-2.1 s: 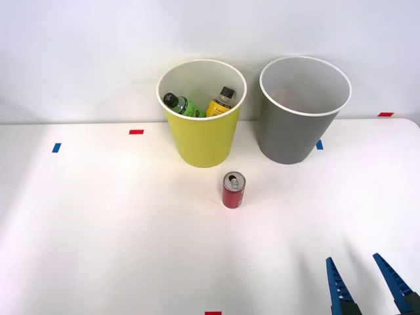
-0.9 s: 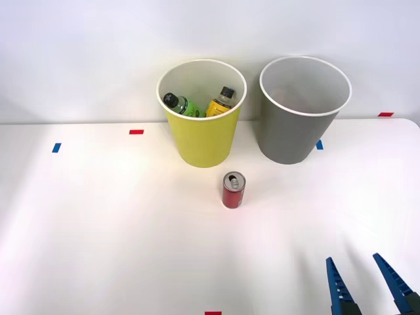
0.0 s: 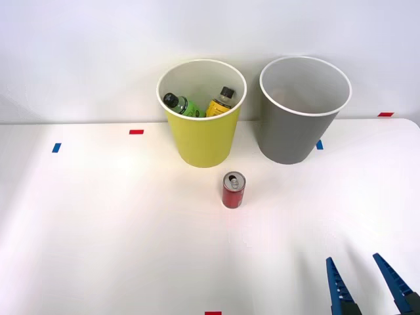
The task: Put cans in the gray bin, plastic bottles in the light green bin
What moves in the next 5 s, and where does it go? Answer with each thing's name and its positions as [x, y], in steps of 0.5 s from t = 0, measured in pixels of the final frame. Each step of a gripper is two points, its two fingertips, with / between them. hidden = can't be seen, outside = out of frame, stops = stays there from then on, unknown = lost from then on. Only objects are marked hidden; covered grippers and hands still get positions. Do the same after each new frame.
red soda can: [234, 190] [234, 190] [234, 190] [234, 190] [234, 190] [234, 190] [234, 190] [234, 190] [235, 189] [240, 183] [245, 173]
robot's right gripper: [332, 261]/[375, 257] [332, 261]/[375, 257] [314, 270]/[354, 260] [293, 265]/[340, 251] [269, 242]/[314, 230] [246, 221]/[286, 207] [229, 201]/[266, 187] [217, 186]/[252, 172] [215, 183]/[248, 168] [229, 177]/[235, 174] [235, 166]/[241, 163]

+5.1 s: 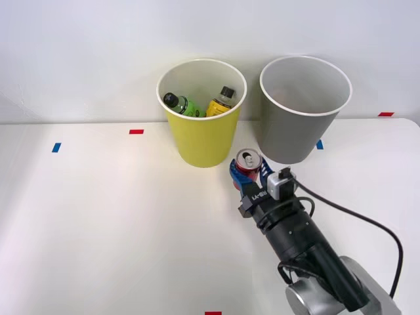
red soda can: [247, 170] [265, 143] [272, 89] [296, 52] [308, 42] [313, 37] [297, 117] hidden hidden hidden hidden
robot's right gripper: [237, 159]/[244, 157] [257, 132]/[263, 130] [262, 71]/[269, 69] [289, 36]/[296, 36] [303, 27]/[309, 27] [306, 23]/[319, 22] [288, 25]/[333, 24] [298, 36]/[343, 35] [329, 91]/[373, 93] [343, 142]/[390, 143] [343, 188]/[391, 189]

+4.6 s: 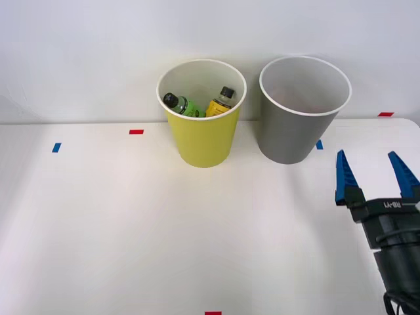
robot's right gripper: [344, 153]/[390, 155] [341, 194]/[388, 195] [330, 218]/[381, 216] [331, 220]/[382, 220] [321, 227]/[367, 228] [311, 248]/[353, 244] [322, 260]/[367, 257] [332, 266]/[379, 264] stops

